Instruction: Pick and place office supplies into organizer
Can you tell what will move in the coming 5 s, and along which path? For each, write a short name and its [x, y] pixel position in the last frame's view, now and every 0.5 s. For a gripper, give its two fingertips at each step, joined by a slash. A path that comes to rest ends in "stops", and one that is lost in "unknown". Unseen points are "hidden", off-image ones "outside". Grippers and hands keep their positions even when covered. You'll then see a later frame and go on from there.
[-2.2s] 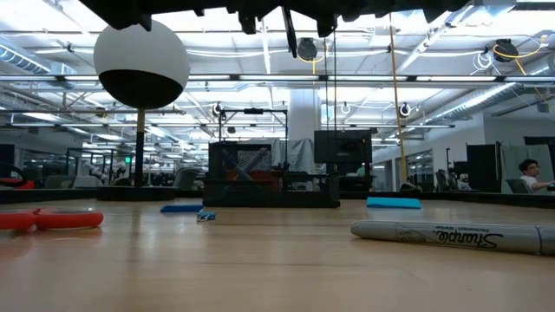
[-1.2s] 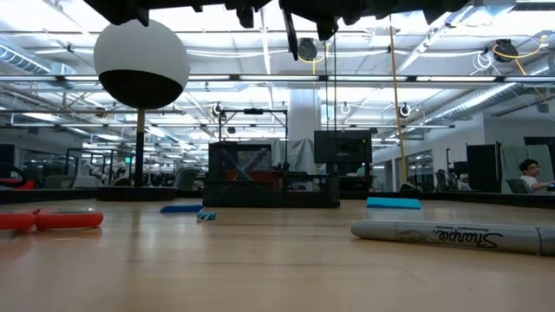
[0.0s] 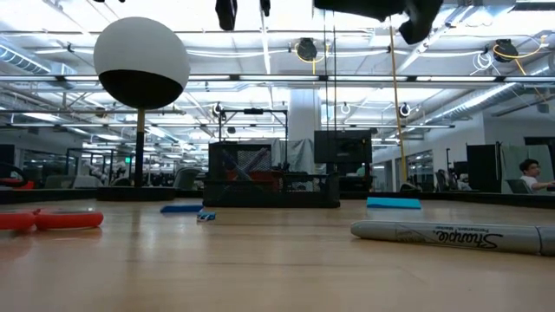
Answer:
black pen: [265, 5] hidden hidden hidden hidden hidden hidden [302, 15] [288, 47] [278, 84] [269, 108]
robot's right gripper: [319, 0]/outside outside outside outside outside outside outside [295, 5]/[295, 3] [280, 46]/[281, 45] [274, 82]/[274, 82] [258, 108]/[258, 109]

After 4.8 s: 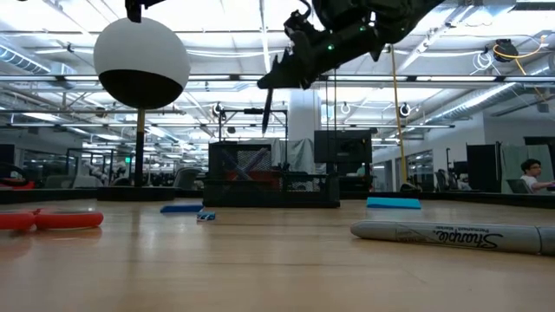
black pen: [270, 94] [269, 123] [267, 144] [266, 151] [265, 156] stops
robot's right gripper: [263, 86]/[264, 87] [254, 133]/[254, 134] [255, 133]/[257, 135] [264, 95]/[266, 98] [279, 81]/[279, 86] [290, 70]/[286, 77] [354, 76]/[344, 90] [387, 57]/[374, 77] [454, 49]/[439, 75] [509, 58]/[490, 83] [508, 111]/[494, 122]

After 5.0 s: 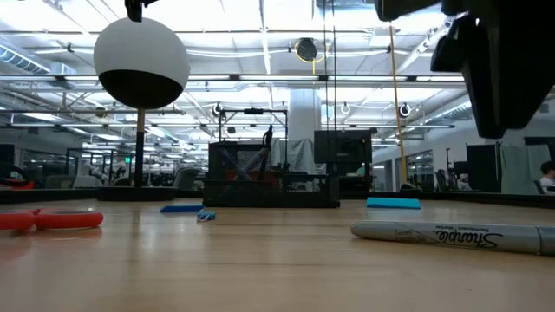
gray Sharpie marker: [463, 237] [463, 237] [463, 237] [461, 236] [460, 235] [457, 233] [453, 232] [444, 223] [409, 186] [352, 129] [295, 71]
robot's right gripper: [508, 114]/[494, 124] [496, 115]/[484, 127] outside/[476, 50] outside outside outside/[532, 221] outside/[529, 249] [552, 267]/[545, 265] [465, 174]/[461, 176] [401, 118]/[399, 119] [320, 84]/[319, 86]

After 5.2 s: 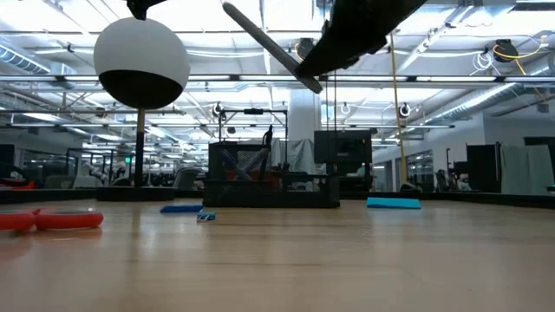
gray Sharpie marker: [272, 48] [266, 32] [259, 16] [258, 11] [258, 9] [258, 8] hidden hidden hidden hidden hidden
robot's right gripper: [302, 71]/[302, 72] [266, 18]/[266, 20] [264, 20]/[264, 21] [260, 7]/[260, 8] [259, 4]/[259, 6] [259, 3]/[258, 4] [259, 1]/[259, 4] outside outside outside outside

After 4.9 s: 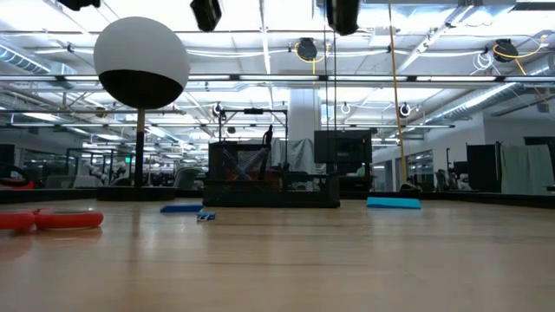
gray Sharpie marker: hidden hidden hidden hidden hidden [286, 74] [287, 76] [270, 96] [265, 116] [261, 136] [256, 152]
robot's left gripper: outside outside outside outside outside outside [210, 8]/[211, 1] [213, 15]/[214, 8] [213, 13]/[214, 6] [212, 6]/outside [213, 7]/outside
robot's right gripper: outside outside outside outside [260, 37]/[260, 37] [271, 60]/[271, 61] [274, 65]/[275, 65] [257, 86]/[257, 87] [255, 99]/[255, 100] [250, 119]/[251, 120] [251, 114]/[253, 118]

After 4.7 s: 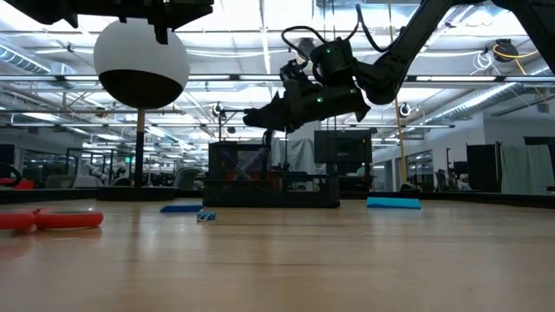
gray Sharpie marker: [259, 144] [254, 157] [251, 165] stops
robot's left gripper: [212, 8]/[213, 1] [213, 4]/outside [214, 20]/[213, 13] [213, 23]/[212, 17] [208, 28]/[206, 21] [203, 41]/[201, 34] [203, 63]/[201, 58] [206, 82]/[205, 79] [205, 81]/[204, 77] [196, 120]/[196, 117] [190, 140]/[190, 136]
robot's right gripper: [250, 119]/[251, 121] [256, 99]/[258, 103] [289, 73]/[287, 78] [302, 87]/[301, 87] [293, 70]/[292, 69] [293, 71]/[293, 70] [332, 81]/[338, 75] [349, 65]/[353, 63] [356, 64]/[360, 61] stops

